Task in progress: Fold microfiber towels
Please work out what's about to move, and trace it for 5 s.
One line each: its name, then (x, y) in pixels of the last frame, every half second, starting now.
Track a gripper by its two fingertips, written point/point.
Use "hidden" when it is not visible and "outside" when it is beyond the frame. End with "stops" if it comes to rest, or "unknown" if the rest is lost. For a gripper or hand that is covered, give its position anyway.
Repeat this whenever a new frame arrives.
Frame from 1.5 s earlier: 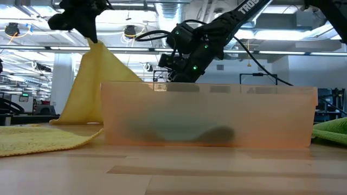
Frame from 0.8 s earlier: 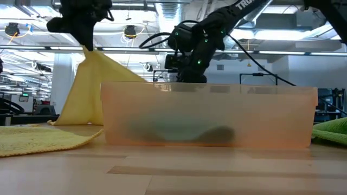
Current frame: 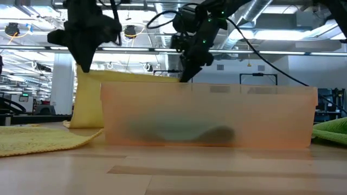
yellow microfiber towel: (122, 102) (117, 104) (112, 107) (112, 108) (113, 111) (112, 113) (112, 117) (111, 121) stops
robot's left gripper: (85, 73)/(85, 73) (74, 80)/(74, 80) (62, 94)/(62, 94) (66, 96)/(66, 96) (70, 95)/(70, 95) (62, 106)/(62, 106) (64, 105)/(69, 108) (62, 103)/(71, 107) (78, 110)/(85, 112) (71, 122)/(77, 127) (65, 123)/(71, 129)
robot's right gripper: (180, 85)/(180, 85) (168, 91)/(168, 91) (159, 86)/(159, 86) (157, 92)/(157, 92) (156, 91)/(156, 91) (155, 90)/(155, 90) (154, 89)/(154, 88) (160, 77)/(163, 75) (178, 60)/(178, 63) (187, 53)/(186, 59) (188, 53)/(186, 59)

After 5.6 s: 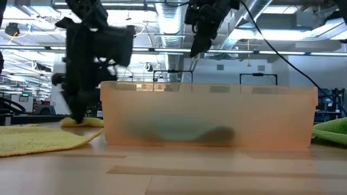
yellow microfiber towel: (113, 122) (121, 119) (129, 116) hidden hidden hidden hidden hidden hidden hidden hidden
robot's left gripper: (78, 123)/(78, 123) (98, 113)/(98, 113) (119, 110)/(119, 110) (142, 106)/(142, 106) (160, 99)/(160, 99) (179, 98)/(179, 98) (179, 105)/(179, 105) (182, 102)/(182, 102) (182, 100)/(185, 101) (173, 89)/(177, 89) (155, 96)/(158, 95)
robot's right gripper: (193, 51)/(191, 57) (197, 40)/(195, 46) (197, 39)/(196, 45) (197, 40)/(196, 45) (198, 40)/(197, 46) (206, 45)/(205, 51) (208, 47)/(207, 52) (209, 47)/(207, 52) (209, 47)/(208, 52) (211, 49)/(210, 54) (221, 61)/(219, 67)

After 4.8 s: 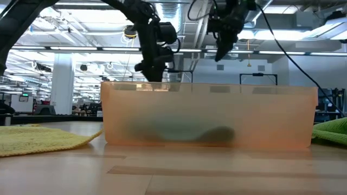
robot's left gripper: (156, 88)/(160, 88) (156, 108)/(157, 108) (162, 113)/(161, 115) (165, 118)/(164, 121) (162, 124)/(161, 126) (160, 120)/(160, 120) (164, 105)/(164, 105) (167, 102)/(167, 102) (168, 101)/(168, 101) (167, 101)/(167, 101) (164, 94)/(164, 94)
robot's right gripper: (218, 57)/(216, 61) (219, 64)/(216, 69) (211, 62)/(210, 67) (211, 63)/(211, 68) (211, 64)/(211, 68) (212, 64)/(211, 68) (200, 81)/(198, 81) (199, 105)/(198, 102) (201, 116)/(199, 114) (200, 114)/(199, 114) (202, 95)/(202, 95)

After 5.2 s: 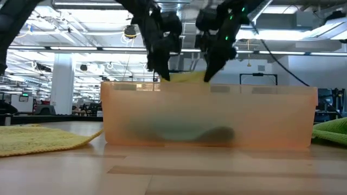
yellow microfiber towel: (185, 100) (188, 84) (186, 80) (183, 81) (187, 79) (185, 73) (183, 74) (183, 76) (184, 85) (184, 95) (187, 103)
robot's left gripper: (167, 82)/(167, 82) (166, 62)/(166, 62) (158, 48)/(158, 48) (147, 58)/(147, 58) (163, 54)/(163, 54) (166, 44)/(166, 44) (169, 39)/(169, 39) (154, 47)/(154, 47) (148, 59)/(148, 59) (142, 83)/(142, 83) (145, 98)/(145, 98)
robot's right gripper: (206, 81)/(206, 81) (210, 52)/(210, 53) (218, 37)/(217, 38) (225, 55)/(225, 55) (213, 47)/(212, 47) (208, 44)/(208, 44) (211, 45)/(211, 46) (220, 56)/(220, 56) (225, 57)/(225, 57) (229, 76)/(229, 76) (233, 88)/(232, 88)

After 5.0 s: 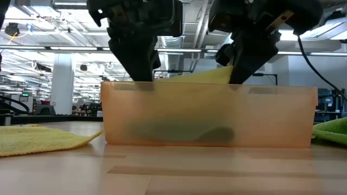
yellow microfiber towel: (187, 103) (185, 106) (190, 113) (196, 124) stops
yellow microfiber towel: (31, 139) (31, 139) (31, 139) (31, 139) (31, 139) (31, 139) (34, 138) (40, 135) (61, 128) (75, 126) (75, 126)
robot's left gripper: (145, 98)/(145, 98) (138, 104)/(135, 102) (129, 103)/(123, 95) (120, 57)/(118, 47) (3, 34)/outside outside outside (9, 136)/(13, 139) (74, 125)/(81, 129) (108, 118)/(115, 120) (90, 94)/(96, 93)
robot's right gripper: (233, 88)/(232, 88) (234, 87)/(229, 89) (244, 76)/(231, 87) (221, 24)/(209, 41) outside/(193, 2) outside outside outside (191, 3)/(188, 12) (195, 24)/(193, 29) (196, 32)/(195, 35)

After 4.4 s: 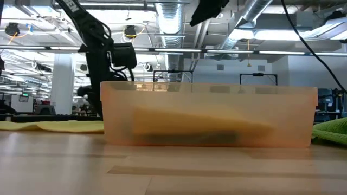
yellow microfiber towel: (75, 126) (75, 126) (75, 126) (75, 126) (75, 126) (75, 126) (75, 126) (75, 126) (77, 126) (80, 125) (84, 124)
robot's left gripper: (104, 119)/(111, 121) (97, 100)/(103, 100) (63, 83)/(65, 80) (13, 108)/(11, 107) (8, 123)/(6, 123) (13, 127)/(12, 127) (20, 126)/(17, 126) (23, 134)/(18, 136) (32, 134)/(34, 135) (57, 124)/(61, 124) (7, 106)/(8, 108)
robot's right gripper: (194, 20)/(191, 26) (196, 31)/(195, 35) stops

